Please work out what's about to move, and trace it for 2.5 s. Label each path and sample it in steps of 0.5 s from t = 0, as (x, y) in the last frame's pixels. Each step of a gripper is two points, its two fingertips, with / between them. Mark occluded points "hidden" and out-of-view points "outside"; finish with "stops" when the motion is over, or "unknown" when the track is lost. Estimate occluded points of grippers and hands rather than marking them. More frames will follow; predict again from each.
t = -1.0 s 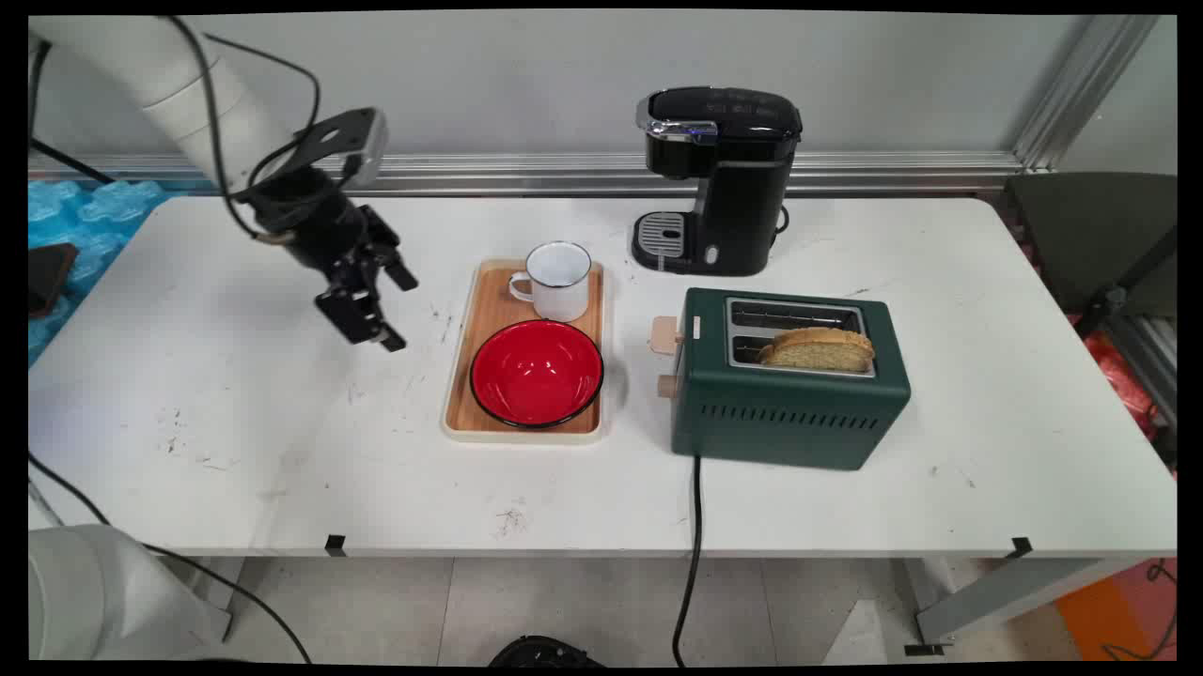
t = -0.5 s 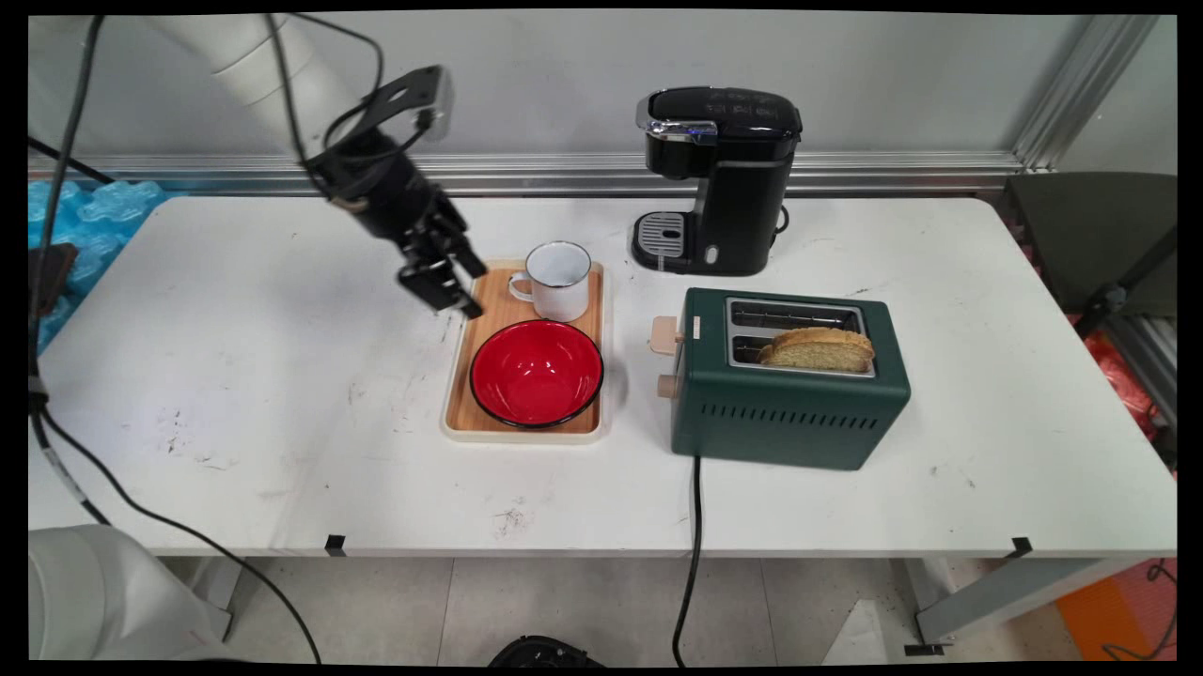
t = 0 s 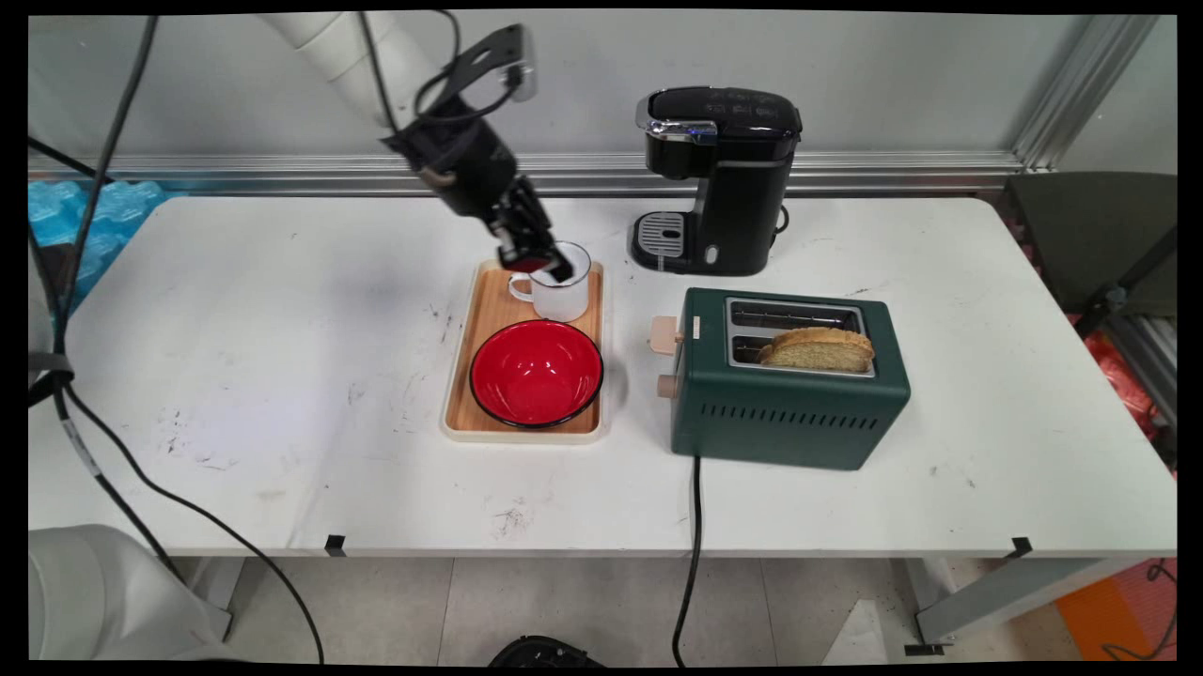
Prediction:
black robot gripper: (562, 280)/(568, 269) (634, 287)/(639, 277) (667, 306)/(673, 297) (670, 329)/(675, 320) (671, 340)/(677, 331) (671, 347)/(677, 338)

